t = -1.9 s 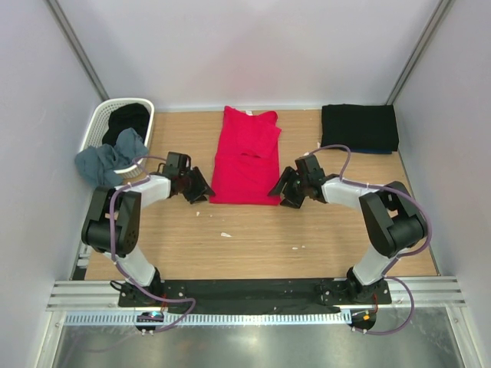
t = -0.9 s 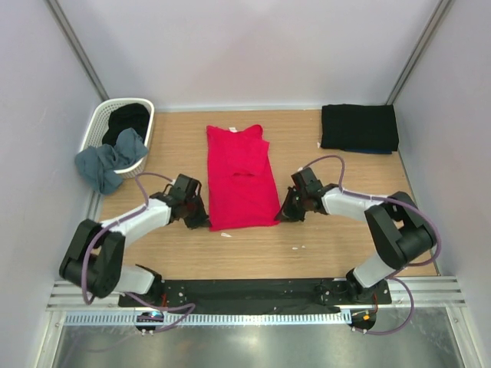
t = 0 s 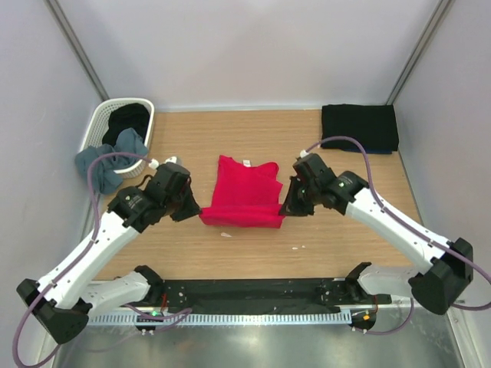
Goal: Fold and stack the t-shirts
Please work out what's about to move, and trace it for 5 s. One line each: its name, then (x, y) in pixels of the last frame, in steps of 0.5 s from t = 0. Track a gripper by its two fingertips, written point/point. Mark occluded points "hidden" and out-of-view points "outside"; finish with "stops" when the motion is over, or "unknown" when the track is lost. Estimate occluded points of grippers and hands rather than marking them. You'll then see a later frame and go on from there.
red t-shirt: (245, 195) (247, 192) (246, 189) (249, 181) (249, 179) (250, 175) (247, 169) (243, 169) stops
robot's left gripper: (200, 210)/(200, 210) (204, 181)/(204, 181) (208, 166)/(208, 166) (210, 159)/(211, 159) (208, 146)/(214, 143) (224, 166)/(224, 166) (220, 155)/(220, 155) (213, 143)/(225, 141) (190, 134)/(215, 128) (168, 157)/(191, 145) (159, 160)/(181, 146)
robot's right gripper: (282, 213)/(282, 213) (283, 186)/(283, 186) (280, 176)/(281, 176) (269, 153)/(278, 157) (275, 136)/(281, 139) (265, 155)/(265, 155) (269, 149)/(269, 149) (266, 148)/(282, 154) (271, 166)/(290, 178) (262, 167)/(275, 177) (269, 169)/(270, 169)

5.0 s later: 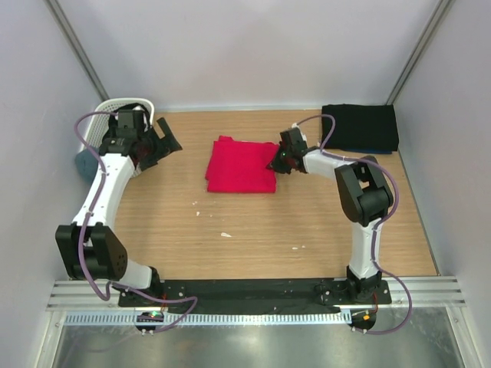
red t-shirt: (242, 166) (298, 136) (313, 126) (333, 117) (343, 114) (352, 112) (355, 118) stops
robot's left gripper: (158, 162)/(181, 148) (148, 162)/(170, 147) (148, 166)/(170, 151) (145, 168)/(168, 153) (144, 167)/(167, 152) (144, 167)/(167, 151) (144, 170)/(165, 154) (142, 166)/(164, 150) (131, 154)/(158, 141) (151, 181)/(178, 174) (146, 179)/(173, 171)
robot's right gripper: (270, 167)/(271, 168) (316, 121)/(317, 121) (329, 111)/(330, 111) (348, 100)/(348, 100) (353, 96)/(354, 96) (371, 95)/(372, 95) (381, 110)/(382, 110) (381, 104)/(407, 106) (407, 66)/(445, 74) (349, 151)/(371, 162) (347, 160)/(367, 173)

